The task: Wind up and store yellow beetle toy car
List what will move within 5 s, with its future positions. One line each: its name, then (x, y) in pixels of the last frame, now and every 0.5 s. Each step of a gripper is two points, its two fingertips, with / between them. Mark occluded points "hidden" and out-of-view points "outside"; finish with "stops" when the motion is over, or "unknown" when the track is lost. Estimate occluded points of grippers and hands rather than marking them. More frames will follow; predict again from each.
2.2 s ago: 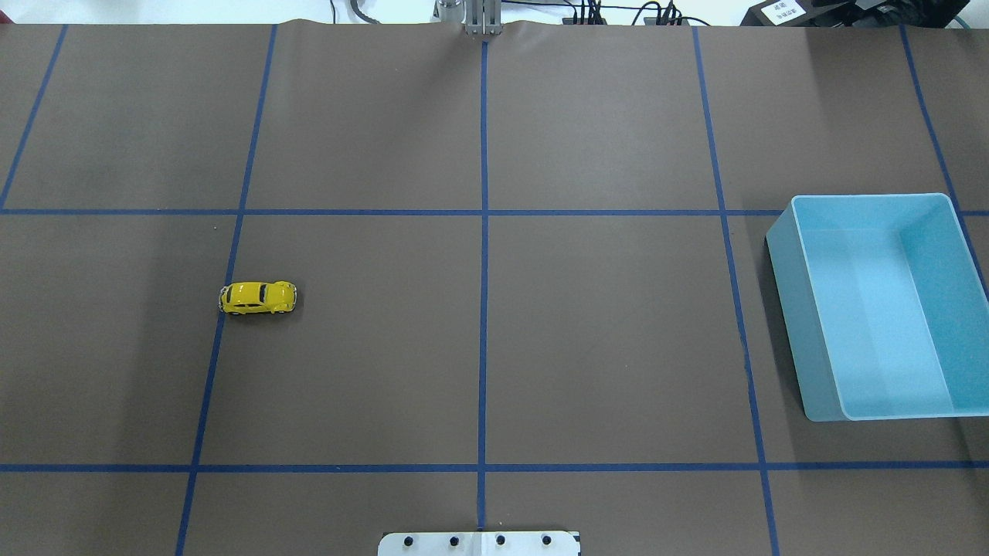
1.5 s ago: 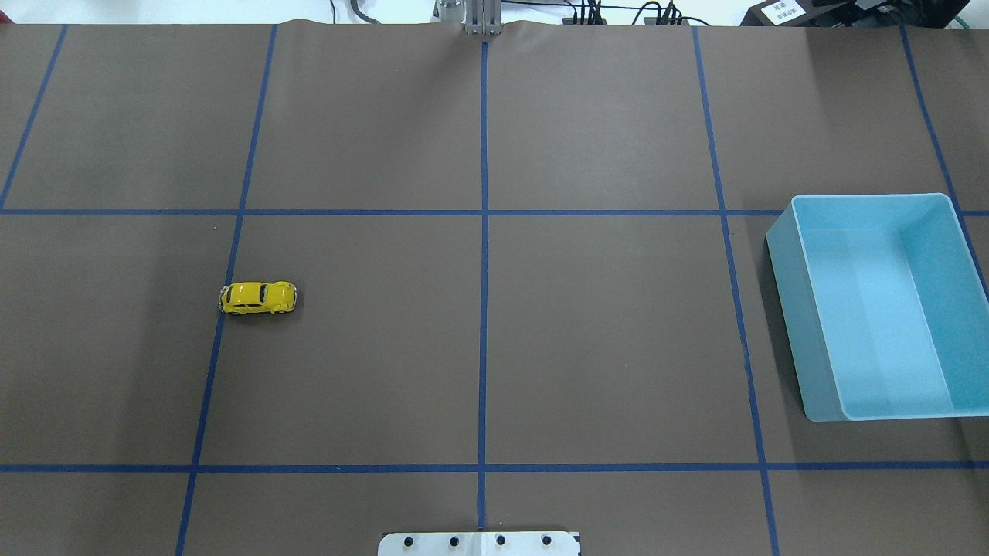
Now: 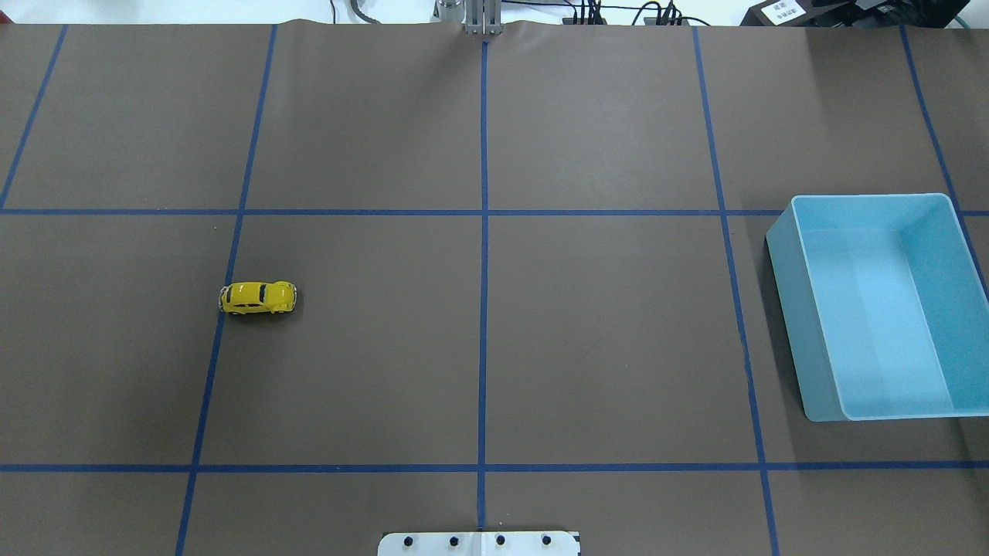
robot's left gripper: outside outside outside/(33, 231) (78, 182)/(108, 246) (155, 203)/(162, 270) (202, 195)/(202, 258) (233, 221)/(230, 280) (250, 236)/(245, 291) (257, 251)/(251, 305) (261, 260)/(255, 312) (264, 260)/(258, 311)

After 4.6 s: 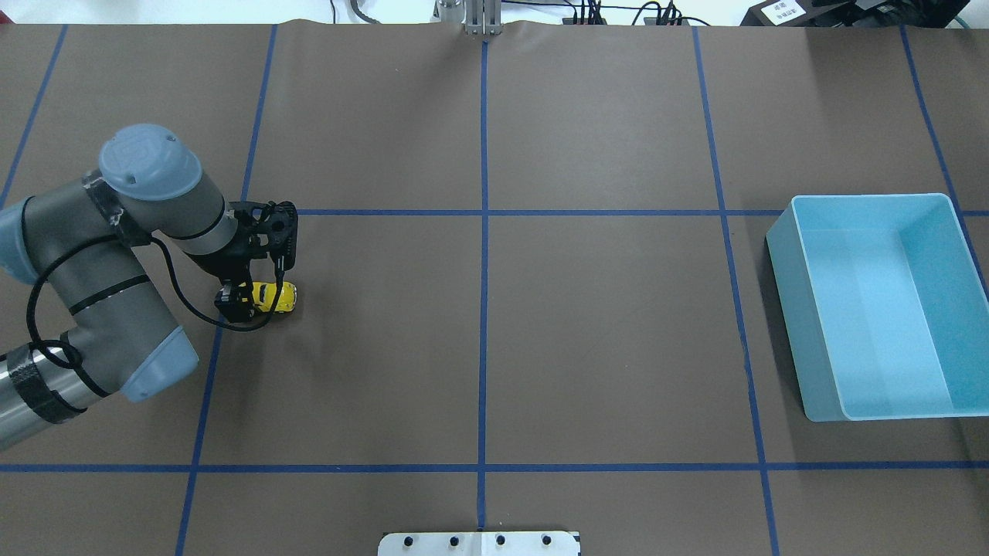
yellow beetle toy car: (258, 298) (258, 298) (259, 297) (263, 291) (268, 285) (280, 279) (306, 281) (319, 289) (319, 297) (320, 305) (310, 310)
robot's left gripper: (262, 260)/(256, 312) (264, 260)/(258, 311) (265, 268)/(261, 307) (266, 284)/(265, 293) (270, 284)/(270, 284) (284, 278)/(284, 278) (312, 281)/(312, 281) (329, 293)/(329, 293) (330, 303)/(330, 303) (327, 304)/(327, 304) (315, 311)/(315, 311)

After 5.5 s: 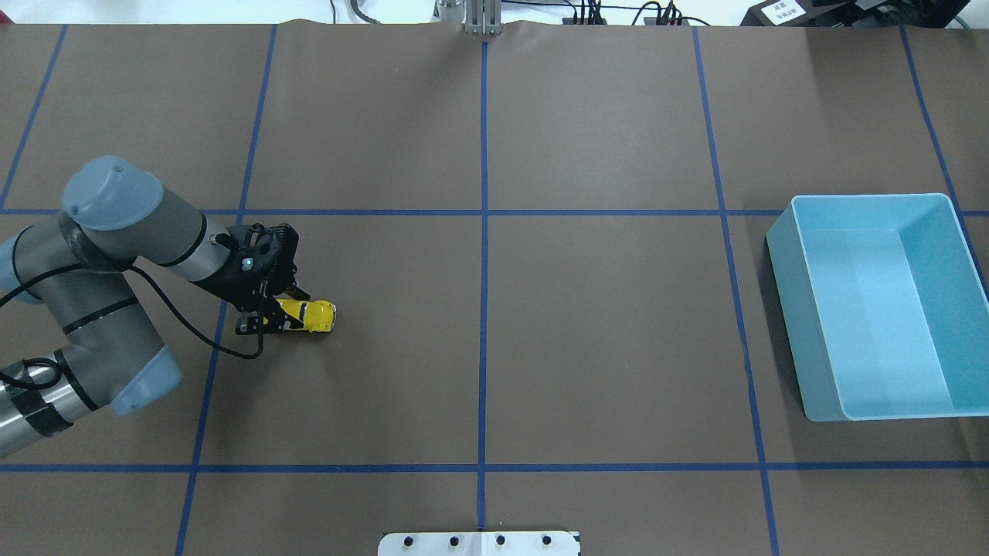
yellow beetle toy car: (298, 315) (277, 315) (252, 315) (234, 316) (227, 318) (191, 324) (161, 329) (205, 329) (353, 330) (469, 330) (516, 330)
robot's left gripper: (303, 313)/(303, 313) (282, 315)/(282, 315) (254, 312)/(254, 312) (238, 313)/(238, 313) (231, 316)/(231, 316) (198, 324)/(198, 324) (133, 322)/(129, 333) (80, 297)/(61, 353) (68, 297)/(50, 354) (54, 287)/(43, 342) (22, 263)/(33, 309)

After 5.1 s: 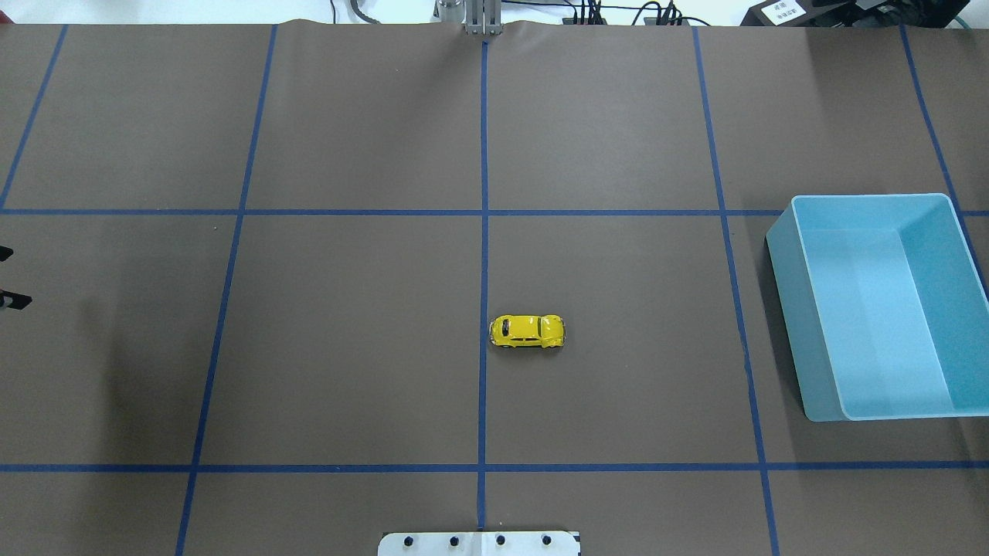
robot's left gripper: (9, 256)/(26, 300) outside outside outside outside outside outside outside outside stops
robot's right gripper: outside outside outside outside (910, 315)/(953, 283) (758, 317)/(786, 268) (640, 310)/(668, 253) (582, 302)/(606, 249) (526, 308)/(548, 255) (528, 359)/(543, 303) (524, 361)/(536, 305)

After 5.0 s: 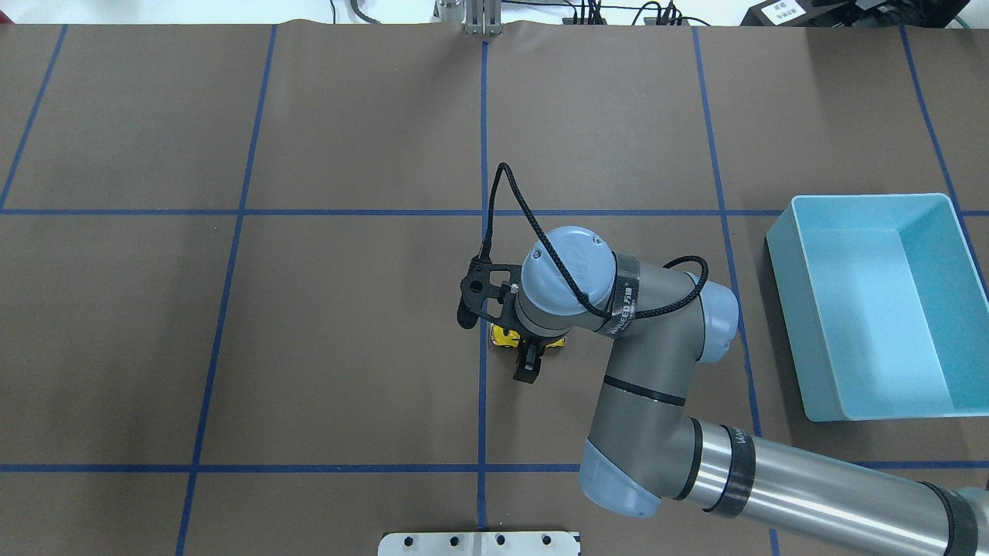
yellow beetle toy car: (527, 330) (527, 330) (527, 330) (527, 330) (527, 330) (550, 319) (649, 284) (782, 263) (888, 268) (892, 278) (871, 298)
robot's right gripper: (524, 362)/(536, 305) (524, 359)/(536, 304) (523, 358)/(535, 305) (522, 352)/(532, 309) (525, 351)/(534, 311) (537, 336)/(543, 308) (638, 299)/(648, 270) (792, 276)/(803, 248) (881, 286)/(892, 261) (883, 295)/(892, 271) (862, 311)/(868, 286)

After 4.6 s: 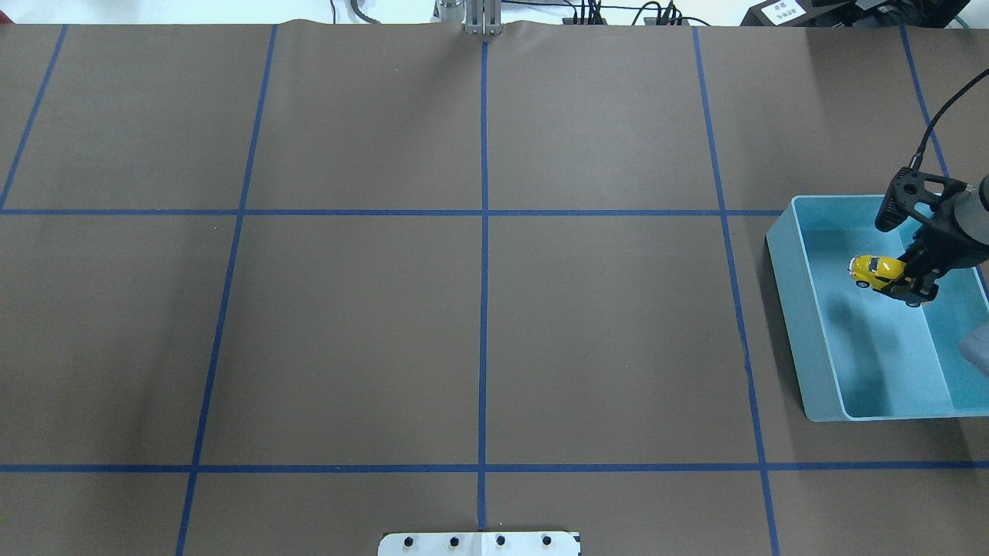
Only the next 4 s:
yellow beetle toy car: (892, 280) (867, 301) (864, 319) (862, 325) stops
robot's right gripper: (881, 296)/(890, 272) (859, 316)/(865, 291) (861, 335)/(865, 310) (868, 351)/(875, 300) (936, 324)/(956, 273) outside outside outside outside

